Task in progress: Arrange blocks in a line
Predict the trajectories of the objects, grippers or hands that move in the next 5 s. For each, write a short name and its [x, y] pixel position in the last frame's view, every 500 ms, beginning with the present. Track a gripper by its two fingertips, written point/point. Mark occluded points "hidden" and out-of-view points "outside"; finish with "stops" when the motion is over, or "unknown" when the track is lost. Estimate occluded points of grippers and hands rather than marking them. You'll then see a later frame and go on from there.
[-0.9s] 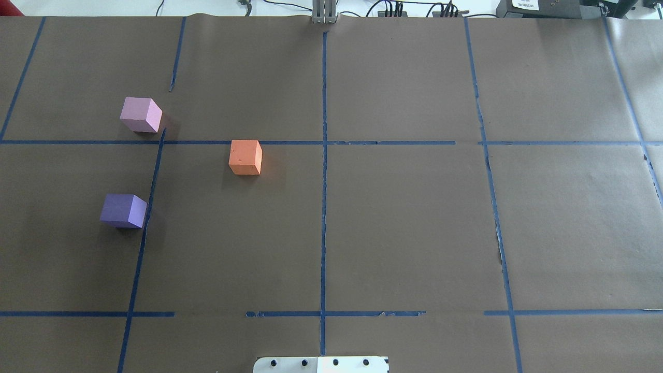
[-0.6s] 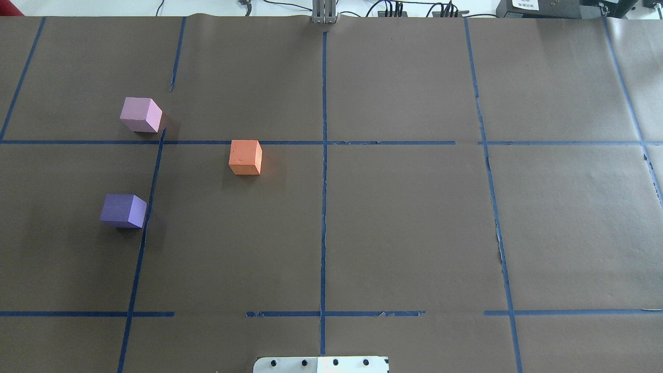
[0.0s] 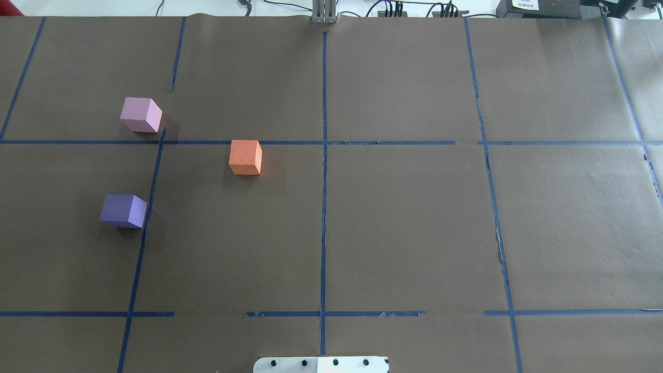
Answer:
orange block: [246, 157] [246, 157] [246, 157] [246, 157] [246, 157] [246, 157] [228, 154] [171, 151] [129, 154] [132, 162] [132, 162]
robot gripper: outside outside outside [195, 133]/[237, 133] [213, 148]/[255, 146] [225, 159]/[264, 157] [210, 158]/[246, 158] [153, 155]/[189, 155] [113, 157]/[149, 159] [101, 154]/[142, 155] [33, 109]/[76, 112]

